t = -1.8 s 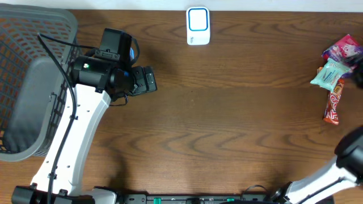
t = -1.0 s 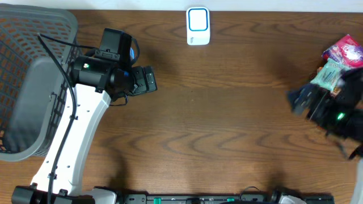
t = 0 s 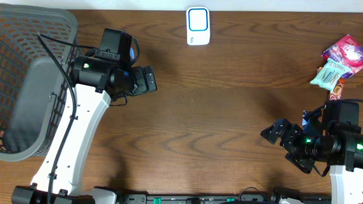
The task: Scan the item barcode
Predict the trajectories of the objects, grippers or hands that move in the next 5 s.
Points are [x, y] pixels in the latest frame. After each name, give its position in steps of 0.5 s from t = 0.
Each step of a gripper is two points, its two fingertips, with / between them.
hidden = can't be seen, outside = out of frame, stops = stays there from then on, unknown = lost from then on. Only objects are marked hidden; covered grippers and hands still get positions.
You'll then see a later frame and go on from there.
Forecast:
right gripper: [261, 134]/[283, 120] [257, 135]/[273, 120] [236, 137]/[265, 121] [242, 128]/[274, 114] [248, 120]/[281, 110] [252, 119]/[286, 111] [256, 118]/[290, 112] [258, 117]/[292, 113] stops

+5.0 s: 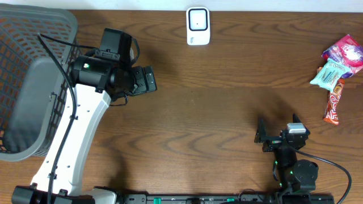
left gripper: [151, 78]/[116, 84] [142, 96]/[108, 103] [138, 116]/[104, 119] [143, 119]/[109, 116] [140, 116]/[110, 113] [136, 114]/[104, 112] [132, 114]/[100, 113] [130, 115]/[97, 114] stops

